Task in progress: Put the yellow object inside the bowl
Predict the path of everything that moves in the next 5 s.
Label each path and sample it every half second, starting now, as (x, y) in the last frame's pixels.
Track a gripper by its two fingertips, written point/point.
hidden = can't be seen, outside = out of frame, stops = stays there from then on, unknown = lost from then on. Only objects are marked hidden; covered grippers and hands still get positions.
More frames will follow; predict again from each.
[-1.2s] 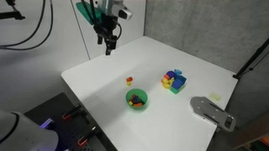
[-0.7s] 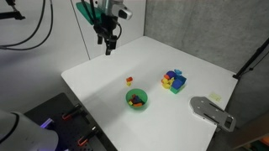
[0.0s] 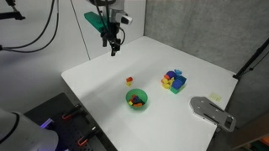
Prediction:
small yellow block: (129, 84) (129, 84) (129, 84) (129, 84) (129, 84) (129, 84) (129, 84) (129, 84) (129, 84) (130, 79) (132, 74)
gripper: (112, 56)/(105, 47) (118, 59)/(110, 52) (124, 66)/(116, 60) (128, 75)/(121, 70) (130, 81)/(123, 76) (131, 83)/(124, 78) (131, 87)/(125, 82) (132, 88)/(127, 83) (131, 85)/(129, 83) (132, 80)/(130, 79) (134, 75)/(132, 73)

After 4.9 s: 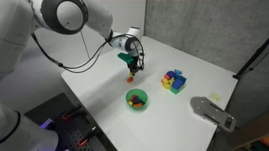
small yellow block: (132, 74) (138, 75) (138, 84) (137, 89) (137, 94) (136, 98) stops
gripper: (134, 75)/(132, 74) (140, 76)/(138, 74) (141, 86)/(139, 83) (139, 95)/(138, 92) (139, 101)/(137, 98) (141, 96)/(137, 89) (139, 82)/(133, 75) (137, 72)/(130, 65) (132, 60)/(124, 54) (123, 46)/(114, 41) (115, 39)/(106, 33)

